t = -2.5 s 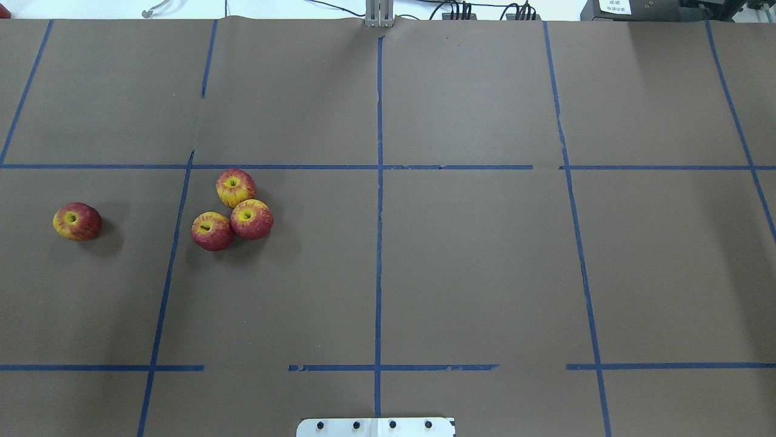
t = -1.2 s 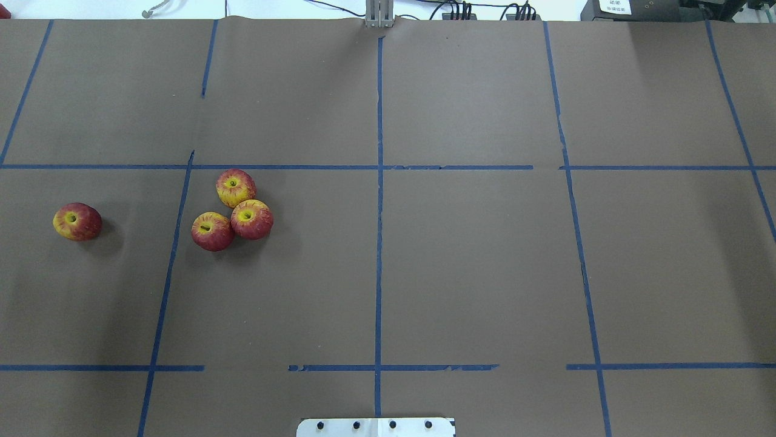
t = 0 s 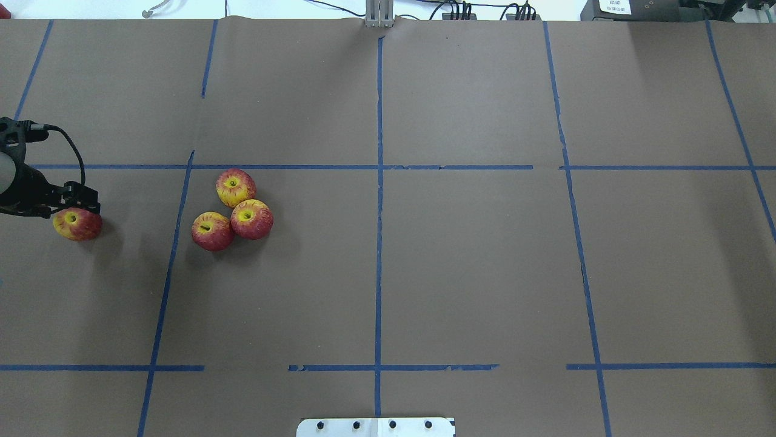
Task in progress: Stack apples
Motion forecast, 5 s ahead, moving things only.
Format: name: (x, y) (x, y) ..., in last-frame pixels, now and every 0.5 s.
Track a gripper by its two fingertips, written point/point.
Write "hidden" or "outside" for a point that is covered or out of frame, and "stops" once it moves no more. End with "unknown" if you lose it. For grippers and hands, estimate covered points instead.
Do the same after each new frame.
red and yellow apple: (78, 222) (78, 222) (78, 222) (93, 219) (146, 208) (199, 197) (213, 198) (216, 201) (218, 202) stops
robot's left gripper: (46, 212)/(93, 208) (49, 218)/(96, 215) (53, 224)/(98, 222) (74, 222)/(108, 221) (139, 186)/(172, 181) (190, 195)/(223, 189) (198, 206)/(230, 200) (201, 207)/(234, 202) (202, 209)/(235, 203) (195, 209)/(238, 202) (141, 160)/(189, 155)

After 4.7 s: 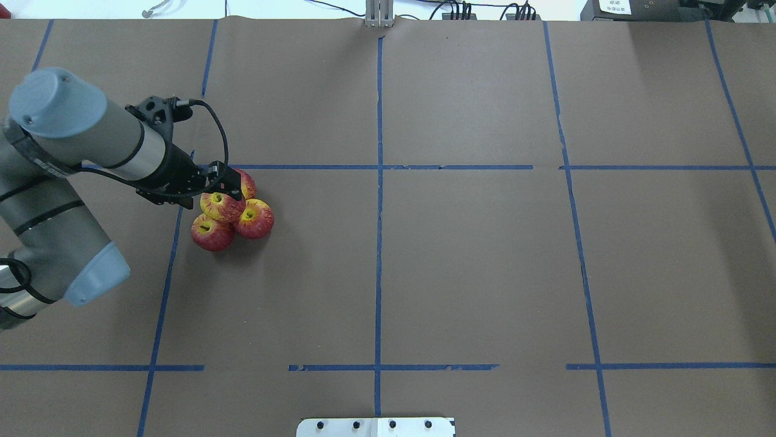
robot's left gripper: (190, 202)/(233, 195) (91, 142)/(142, 140) outside outside outside outside outside outside outside outside outside

